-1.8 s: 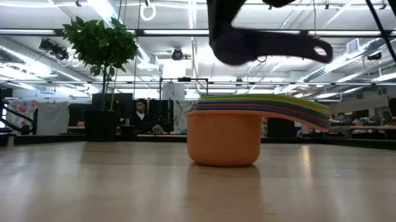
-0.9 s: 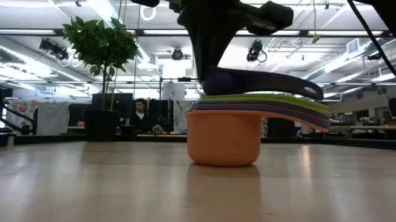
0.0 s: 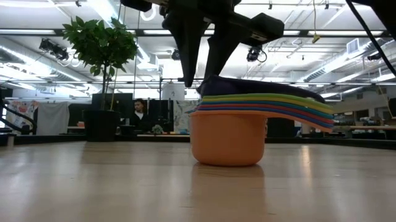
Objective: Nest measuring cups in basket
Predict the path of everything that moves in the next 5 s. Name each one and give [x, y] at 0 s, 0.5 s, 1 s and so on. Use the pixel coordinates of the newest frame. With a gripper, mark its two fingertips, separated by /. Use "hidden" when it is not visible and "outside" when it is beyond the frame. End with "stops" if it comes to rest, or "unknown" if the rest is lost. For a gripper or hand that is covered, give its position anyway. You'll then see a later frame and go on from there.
purple measuring cup: [250, 91] [254, 102] stops
white basket: hidden hidden hidden hidden hidden hidden hidden hidden [218, 130] [208, 130] [204, 130]
robot's left gripper: outside outside outside outside [135, 20]/[135, 20] [158, 49]/[158, 49] [174, 77]/[174, 77] [182, 96]/[182, 96] [182, 99]/[182, 98] [180, 99]/[180, 99] [178, 100]/[178, 99]
robot's right gripper: [193, 85]/[210, 88] [193, 84]/[214, 88] [201, 27]/[210, 31] [215, 46]/[216, 46] [231, 34]/[231, 34] [245, 60]/[245, 60] [243, 89]/[244, 89] [242, 111]/[242, 111] [242, 132]/[242, 132] [237, 130]/[237, 130] [227, 126]/[227, 126]

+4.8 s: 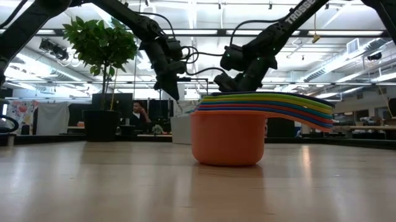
white basket: [207, 130] [198, 130] [196, 130] [196, 130] [198, 130] [207, 130] [211, 130] stops
robot's left gripper: [178, 100]/[178, 99] [178, 99]/[178, 99] [165, 102]/[165, 102] [154, 115]/[154, 115] [159, 131]/[160, 131] [169, 130]/[169, 130] [176, 130]/[176, 130] [166, 114]/[166, 114] [161, 62]/[161, 62] [146, 31]/[145, 28] [129, 10]/outside
robot's right gripper: [224, 124]/[225, 124] [227, 125]/[227, 125] [224, 114]/[224, 114] [213, 112]/[213, 112] [211, 121]/[211, 121] [214, 132]/[214, 133] [212, 130]/[212, 130] [214, 111]/[214, 111] [228, 63]/[229, 65] [250, 31]/[249, 46] outside/[283, 9]

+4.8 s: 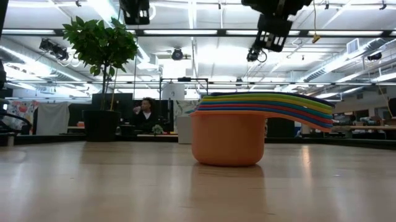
purple measuring cup: [254, 102] [254, 102] [254, 102] [254, 102] [254, 102] [254, 102] [254, 102] [270, 110] [275, 142] [316, 156] [337, 160]
green measuring cup: [250, 106] [250, 106] [250, 106] [250, 106] [250, 106] [250, 106] [250, 106] [263, 112] [258, 132] [252, 136] [251, 136]
yellow measuring cup: [246, 112] [246, 112] [246, 112] [246, 112] [246, 112] [246, 112] [246, 112] [257, 116] [253, 130] [248, 133] [247, 133]
teal measuring cup: [243, 118] [243, 118] [243, 118] [243, 118] [243, 118] [243, 118] [243, 118] [253, 120] [248, 129] [244, 131] [243, 131]
red measuring cup: [241, 124] [241, 124] [241, 124] [241, 124] [241, 124] [241, 124] [241, 124] [249, 124] [244, 129] [240, 130] [239, 129]
orange measuring cup: [236, 135] [236, 135] [236, 135] [236, 135] [236, 135] [236, 135] [236, 135] [240, 133] [235, 129] [233, 128] [232, 128]
robot's left gripper: [136, 17]/[134, 6] [140, 10]/outside outside outside outside outside outside stops
robot's right gripper: outside/[267, 25] outside/[292, 13] [285, 20]/[285, 42] [317, 48]/[305, 73] outside/[286, 20] outside/[272, 31] [271, 40]/[274, 72] [290, 67]/[290, 99] [293, 86]/[294, 114] [294, 86]/[292, 111] [309, 79]/[308, 82]

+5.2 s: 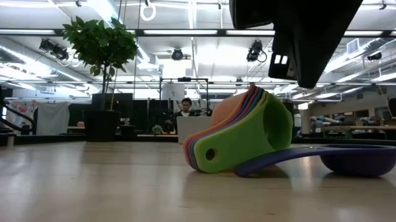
green measuring cup: [251, 136] [251, 136] [251, 136] [251, 136] [251, 136] [251, 136] [251, 136] [251, 136] [251, 136] [251, 136] [257, 140]
robot's right gripper: [310, 81]/[309, 83] [310, 73]/[302, 85] [383, 65]/[350, 94] [355, 66]/[332, 93] [276, 13]/[269, 31] outside [266, 41]/[257, 41] [278, 50]/[269, 55] [287, 75]/[272, 75] [274, 92]/[263, 86] [278, 97]/[265, 90]

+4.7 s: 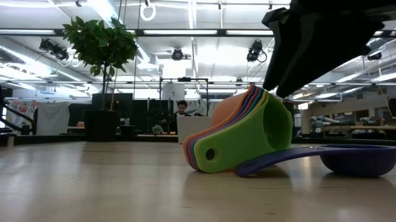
purple measuring cup: [337, 160] [344, 162] [351, 164] [355, 165] stops
green measuring cup: [251, 136] [262, 143] [273, 151] [280, 156] [280, 156] [280, 156] [280, 156] [280, 156] [283, 157] [288, 157] [292, 158]
yellow measuring cup: [247, 133] [246, 134] [245, 135] [247, 136] [263, 142] [283, 149] [283, 149] [283, 149] [287, 149] [292, 149] [297, 149]
teal measuring cup: [243, 131] [236, 131] [228, 131] [223, 131] [223, 131] [223, 131] [223, 131] [216, 131] [220, 128] [227, 124] [234, 120]
red measuring cup: [239, 129] [232, 129] [224, 129] [220, 129] [220, 129] [220, 129] [220, 129] [211, 129] [212, 128] [217, 127] [221, 126]
blue measuring cup: [236, 129] [228, 129] [221, 128] [217, 128] [217, 128] [217, 128] [217, 128] [208, 128] [209, 128] [212, 127] [216, 126]
orange measuring cup: [232, 128] [225, 127] [218, 127] [213, 127] [213, 127] [213, 127] [213, 127] [205, 127] [205, 127] [208, 127] [211, 127]
robot's right gripper: [278, 94]/[267, 88] [272, 95]/[260, 86] [269, 95]/[258, 87] [278, 100]/[264, 92] [255, 96]/[247, 87] [262, 92]/[249, 86] [254, 105]/[244, 95] [238, 103]/[231, 94] [209, 104]/[205, 99] [202, 115]/[201, 115] [202, 115]/[202, 115]

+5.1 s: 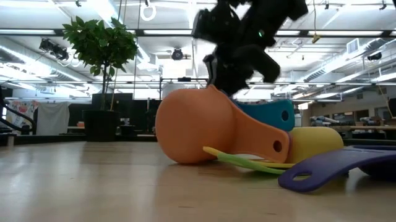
green measuring cup: [292, 158] [292, 158] [292, 158] [292, 158] [293, 158] [300, 158] [329, 157] stops
yellow measuring cup: [297, 149] [297, 149] [297, 149] [297, 149] [298, 149] [305, 149] [331, 150] stops
red measuring cup: [221, 126] [221, 126] [221, 126] [221, 126] [224, 126] [228, 125] [233, 125] stops
blue measuring cup: [216, 126] [216, 126] [216, 126] [216, 126] [220, 126] [224, 127] [231, 129] stops
orange measuring cup: [211, 127] [211, 127] [211, 127] [211, 127] [215, 127] [220, 128] [228, 135] stops
robot's left gripper: outside outside [140, 55]/[140, 55] [153, 87]/[154, 87] [150, 115]/[150, 115] [171, 125]/[171, 125] [176, 134]/[176, 134] [140, 89]/[140, 89] [140, 37]/[140, 37] [139, 24]/[139, 24] [139, 24]/[139, 24]
robot's right gripper: [202, 109]/[202, 109] [231, 63]/[231, 63] [270, 77]/[270, 77] [247, 87]/[247, 88] [233, 100]/[233, 100] [216, 103]/[216, 104] [213, 87]/[212, 87] [235, 52]/[235, 53] outside [321, 6]/[314, 19] [372, 78]/[342, 96]

